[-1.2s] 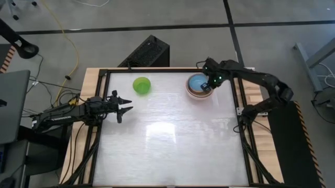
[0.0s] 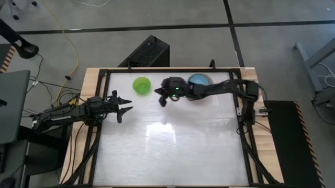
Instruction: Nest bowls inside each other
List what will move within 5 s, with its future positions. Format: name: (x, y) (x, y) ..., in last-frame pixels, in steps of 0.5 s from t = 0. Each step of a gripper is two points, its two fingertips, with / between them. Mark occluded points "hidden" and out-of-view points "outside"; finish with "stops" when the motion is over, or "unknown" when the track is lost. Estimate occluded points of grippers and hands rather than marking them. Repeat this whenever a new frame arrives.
green translucent bowl: (142, 85) (142, 85) (143, 85) (143, 85) hidden hidden hidden hidden hidden hidden (198, 84)
right gripper: (154, 90)/(154, 91) (152, 89)/(152, 90) (150, 88)/(150, 89) (149, 87)/(148, 89) (165, 74)/(164, 76) (194, 74)/(193, 75) (201, 77)/(200, 78) (201, 80)/(200, 81) (202, 83)/(201, 84) stops

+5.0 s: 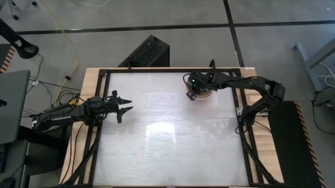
right gripper: (204, 81)/(201, 85) (202, 77)/(199, 81) (202, 88)/(200, 90) (202, 98)/(201, 100) (202, 109)/(202, 109) (204, 109)/(204, 109) stops

